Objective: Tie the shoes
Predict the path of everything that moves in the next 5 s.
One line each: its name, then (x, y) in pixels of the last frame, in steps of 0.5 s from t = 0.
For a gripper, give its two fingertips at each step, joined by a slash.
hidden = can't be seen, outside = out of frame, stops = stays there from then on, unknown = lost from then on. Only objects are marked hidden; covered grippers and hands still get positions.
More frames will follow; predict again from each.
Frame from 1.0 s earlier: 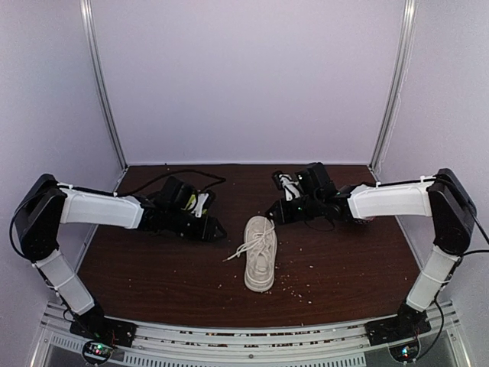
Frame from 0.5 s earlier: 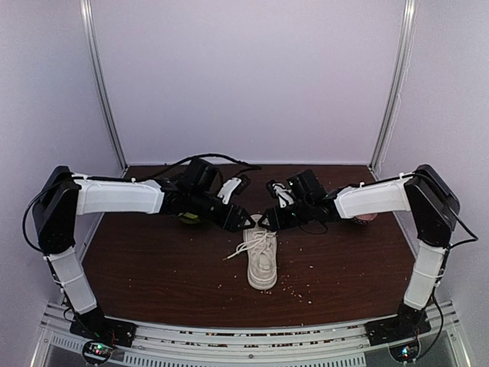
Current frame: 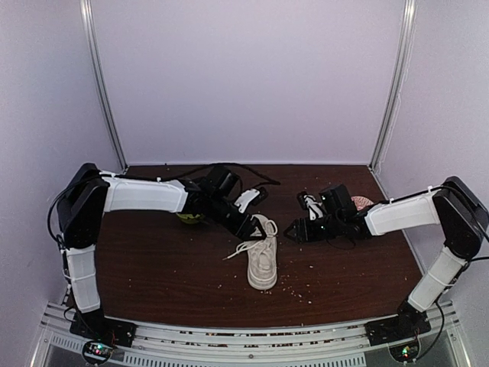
white lace-up sneaker: (261, 252) (261, 252) (261, 253) (261, 262) (258, 274) (260, 275) (257, 277) stops
robot's left gripper: (255, 231)/(265, 238) (261, 237)/(268, 242) (265, 243)/(266, 243) (263, 247)/(263, 247) (261, 259)/(261, 259) (261, 259)/(261, 259) (260, 260)/(261, 260) (259, 262)/(260, 262) (254, 258)/(261, 259) (237, 251)/(249, 253) (236, 259)/(247, 258)
robot's right gripper: (284, 233)/(296, 233) (280, 237)/(289, 238) (277, 238)/(284, 239) (285, 245)/(291, 247) (283, 262)/(288, 260) (273, 254)/(278, 252) (267, 263)/(271, 259) (265, 264)/(267, 260) (272, 271)/(272, 271) (288, 280)/(288, 280) (302, 285)/(306, 284)

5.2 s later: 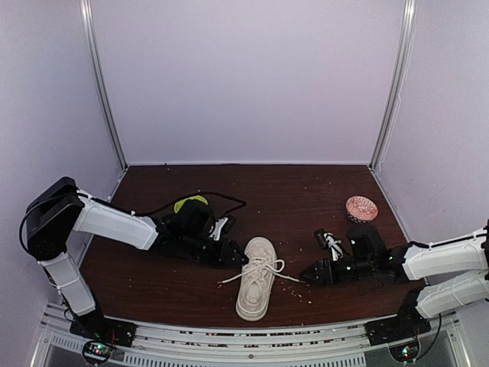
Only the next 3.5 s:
robot's left gripper: (237, 262)/(248, 261) (242, 268)/(249, 266) (245, 268)/(245, 268) (240, 267)/(240, 267) (232, 269)/(232, 269) (227, 272)/(227, 272) (224, 268)/(224, 268) (172, 203)/(193, 198)
robot's right gripper: (300, 276)/(308, 274) (282, 263)/(292, 264) (271, 263)/(278, 265) (279, 264)/(279, 264) (288, 265)/(288, 265) (296, 266)/(296, 266) (295, 266)/(296, 266) (313, 206)/(337, 209)

